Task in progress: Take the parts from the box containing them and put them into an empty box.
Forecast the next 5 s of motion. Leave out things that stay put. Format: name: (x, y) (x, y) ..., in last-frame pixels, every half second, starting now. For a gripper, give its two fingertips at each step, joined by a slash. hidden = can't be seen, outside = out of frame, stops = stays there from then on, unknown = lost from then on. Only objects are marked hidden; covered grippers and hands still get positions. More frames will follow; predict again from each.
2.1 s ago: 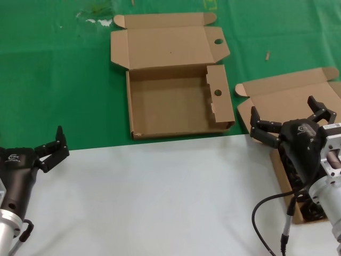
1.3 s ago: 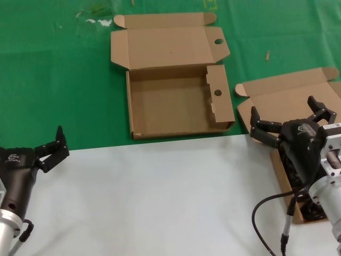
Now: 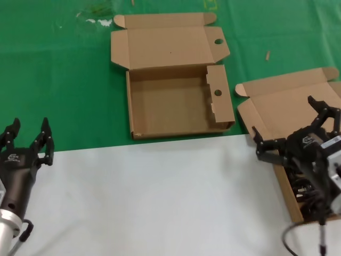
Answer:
black coiled power cord: (313, 156) (313, 156) (313, 156) (313, 156) (313, 156) (313, 156) (313, 148) (290, 120) (241, 85) (204, 82) (167, 78)
robot's left gripper: (16, 121)/(43, 120) (24, 119)/(37, 119) (29, 119)/(32, 119) stops
robot's right gripper: (254, 131)/(307, 101) (280, 177)/(307, 125) (316, 208)/(316, 150) (325, 199)/(318, 145) (322, 189)/(317, 144) (314, 175)/(313, 150) (313, 160)/(312, 149) (299, 128)/(299, 120) (225, 82)/(225, 75) (178, 80)/(178, 73) (163, 85)/(163, 77)

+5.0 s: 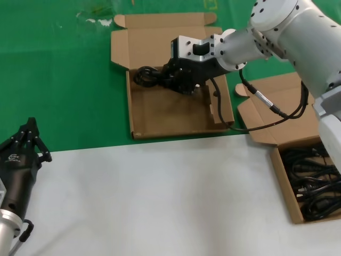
black coiled power cord: (167, 78) (163, 81) (160, 84) stops
robot's left gripper: (29, 119)/(32, 119) (29, 119)/(32, 119) (29, 119)/(32, 119) (26, 119)/(35, 119) (18, 120)/(42, 120) (5, 124)/(52, 124) outside/(57, 126) stops
robot's right gripper: (163, 85)/(163, 77) (158, 79)/(158, 62) (145, 59)/(155, 25) (146, 69)/(165, 23) (154, 77)/(185, 33) (173, 83)/(213, 49) (201, 93)/(248, 69) (237, 106)/(289, 93) (251, 111)/(305, 102) stops

